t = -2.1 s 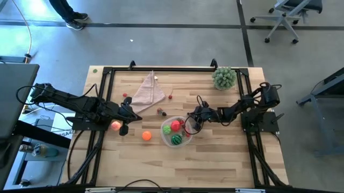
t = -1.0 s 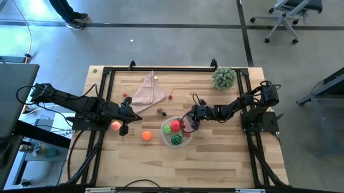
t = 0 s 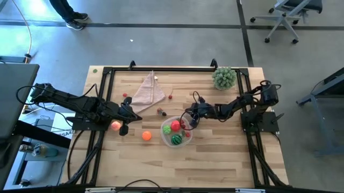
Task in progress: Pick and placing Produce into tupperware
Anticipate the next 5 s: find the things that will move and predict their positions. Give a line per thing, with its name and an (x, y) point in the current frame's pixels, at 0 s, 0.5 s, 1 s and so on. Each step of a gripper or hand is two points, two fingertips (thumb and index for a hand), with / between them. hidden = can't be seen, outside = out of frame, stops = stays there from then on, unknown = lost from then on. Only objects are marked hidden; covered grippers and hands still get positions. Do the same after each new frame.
robot's right gripper: (185, 112)/(186, 111) (186, 107)/(186, 106) (186, 119)/(186, 117) (185, 127)/(185, 126) (182, 129)/(182, 128) (182, 130)/(182, 127) (179, 126)/(179, 123) (181, 117)/(182, 113) (187, 111)/(188, 108) (198, 110)/(199, 106) (206, 111)/(206, 107)

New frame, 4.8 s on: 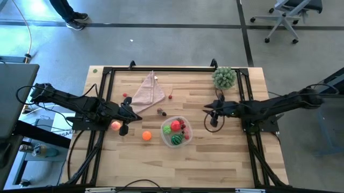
robot's left gripper: (142, 119)/(142, 119) (142, 119)/(142, 119) (142, 119)/(142, 119) (142, 119)/(142, 119) (142, 119)/(142, 119) (144, 118)/(144, 118) (146, 117)/(146, 117) (147, 103)/(147, 103) (154, 83)/(154, 83) (164, 87)/(164, 87) (168, 92)/(168, 92)
robot's right gripper: (202, 110)/(204, 107) (211, 113)/(212, 109) (214, 117)/(214, 115) stops

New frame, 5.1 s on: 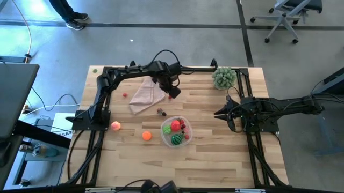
human hand: outside outside (149, 186)/(141, 187) (154, 184)/(147, 181) (156, 184)/(149, 181) (158, 185)/(150, 182) (159, 185)/(151, 182) (158, 185)/(149, 183) (156, 185)/(147, 183) (155, 185)/(146, 184) (154, 185)/(145, 186)
robot's left gripper: (169, 93)/(169, 93) (169, 91)/(170, 95) (166, 94)/(165, 97) (171, 94)/(169, 97) (172, 94)/(170, 97) (173, 97)/(169, 101) stops

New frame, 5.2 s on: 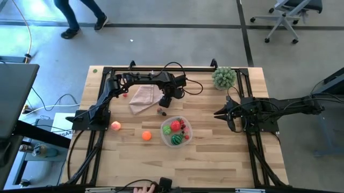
robot's left gripper: (171, 95)/(169, 100) (171, 95)/(169, 99) (170, 95)/(169, 99) (170, 95)/(170, 98) (171, 94)/(170, 98) (176, 107)/(175, 110) (180, 123)/(177, 126) (182, 128)/(180, 132) (181, 130)/(178, 133) stops

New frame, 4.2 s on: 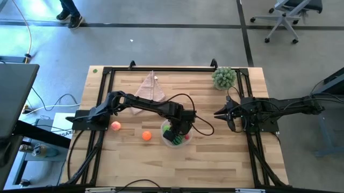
robot's left gripper: (181, 130)/(179, 133) (182, 130)/(179, 133) (183, 127)/(180, 134) (167, 122)/(165, 127) (163, 105)/(162, 110) (153, 102)/(152, 106) (155, 97)/(152, 101) (160, 105)/(157, 106) (161, 108)/(158, 110) (164, 107)/(159, 110) (165, 108)/(159, 113)

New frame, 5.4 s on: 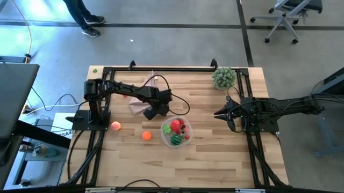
robot's left gripper: (165, 108)/(159, 113) (165, 108)/(160, 113) (164, 109)/(161, 112) (164, 109)/(161, 112) (164, 108)/(161, 111) (168, 101)/(166, 105) (172, 114)/(169, 118) (171, 122)/(168, 126) stops

